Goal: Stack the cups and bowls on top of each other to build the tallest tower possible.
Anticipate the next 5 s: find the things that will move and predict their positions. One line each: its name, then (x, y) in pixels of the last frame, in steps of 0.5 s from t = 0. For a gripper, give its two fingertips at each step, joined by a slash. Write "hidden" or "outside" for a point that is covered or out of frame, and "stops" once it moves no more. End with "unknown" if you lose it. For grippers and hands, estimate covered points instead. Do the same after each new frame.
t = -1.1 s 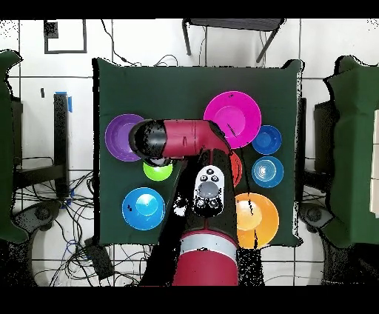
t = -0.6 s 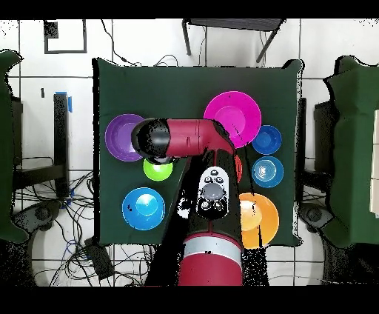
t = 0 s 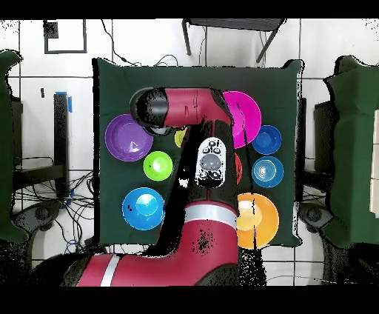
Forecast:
gripper: (173, 116)/(184, 122) (170, 104)/(181, 109) (169, 106)/(179, 111) (170, 118)/(180, 123) (170, 130)/(180, 135) (172, 126)/(182, 130) (176, 129)/(186, 133) (175, 125)/(185, 130) (175, 122)/(185, 128) (170, 123)/(179, 130) (167, 129)/(172, 133)

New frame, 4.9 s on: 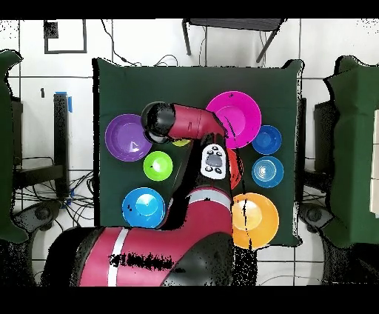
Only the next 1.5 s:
gripper: (166, 127)/(174, 133) (176, 130)/(176, 130) (177, 126)/(177, 126) (175, 128)/(175, 128)

